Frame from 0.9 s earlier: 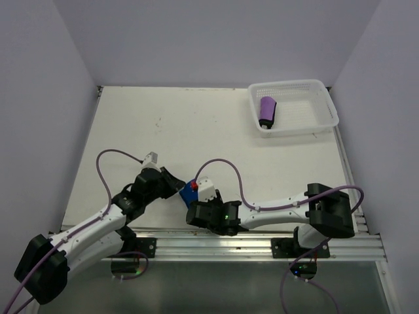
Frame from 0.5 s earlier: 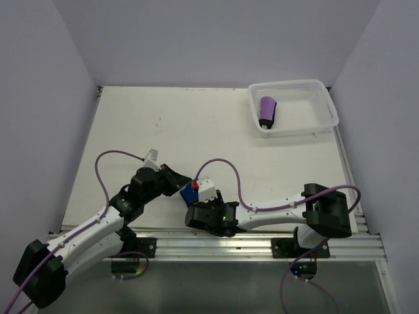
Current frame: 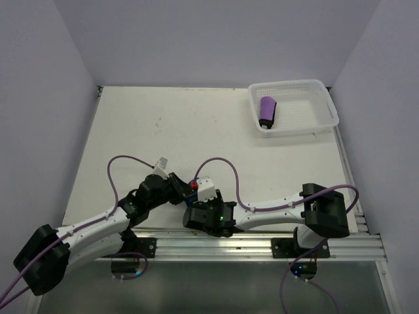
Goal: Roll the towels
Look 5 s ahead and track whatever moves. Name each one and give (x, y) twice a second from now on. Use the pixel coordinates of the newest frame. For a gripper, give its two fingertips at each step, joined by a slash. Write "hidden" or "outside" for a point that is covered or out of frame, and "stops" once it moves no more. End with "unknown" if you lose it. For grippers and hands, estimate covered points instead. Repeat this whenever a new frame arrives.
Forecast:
blue towel: (195, 200) (198, 200) (197, 202) (195, 203) (192, 204) (192, 204) (192, 204) (202, 193) (229, 142) (254, 114) (274, 95)
robot's left gripper: (196, 190)/(198, 189) (194, 194)/(195, 193) (190, 196)/(191, 195) (186, 199)/(187, 198) (184, 200)/(185, 199) (183, 201)/(185, 200) (182, 201)/(183, 200) (178, 184)/(180, 183) (174, 171)/(177, 170) (172, 168)/(175, 167) (178, 166)/(182, 166)
robot's right gripper: (201, 211)/(214, 205) (203, 210)/(221, 203) (198, 204)/(214, 199) (189, 214)/(203, 208) (188, 214)/(206, 206) (186, 216)/(203, 208) (190, 213)/(198, 209) (203, 202)/(210, 198) (234, 138)/(242, 135) (259, 112)/(267, 111) (271, 103)/(279, 102)

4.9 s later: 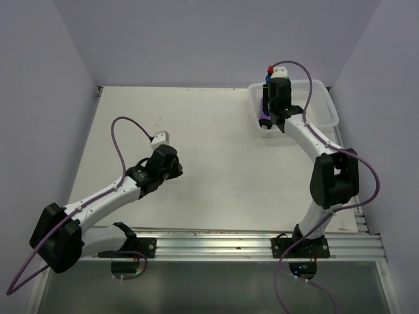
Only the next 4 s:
blue towel: (273, 94) (283, 103) (280, 110) (281, 110) (282, 110) (284, 110) stops
robot's left gripper: (177, 167)/(181, 166) (182, 165)/(185, 164) (182, 164)/(186, 163) (183, 164)/(186, 164) (183, 164)/(187, 163) (183, 163)/(186, 162) (180, 156)/(184, 155) (166, 146)/(173, 144) (137, 141)/(160, 137)
robot's right gripper: (270, 102)/(277, 102) (280, 109)/(287, 110) (275, 120)/(282, 121) (275, 118)/(285, 119) (277, 113)/(290, 115) (277, 108)/(292, 110) (266, 106)/(287, 106) (234, 120)/(256, 113) (247, 157)/(268, 157)

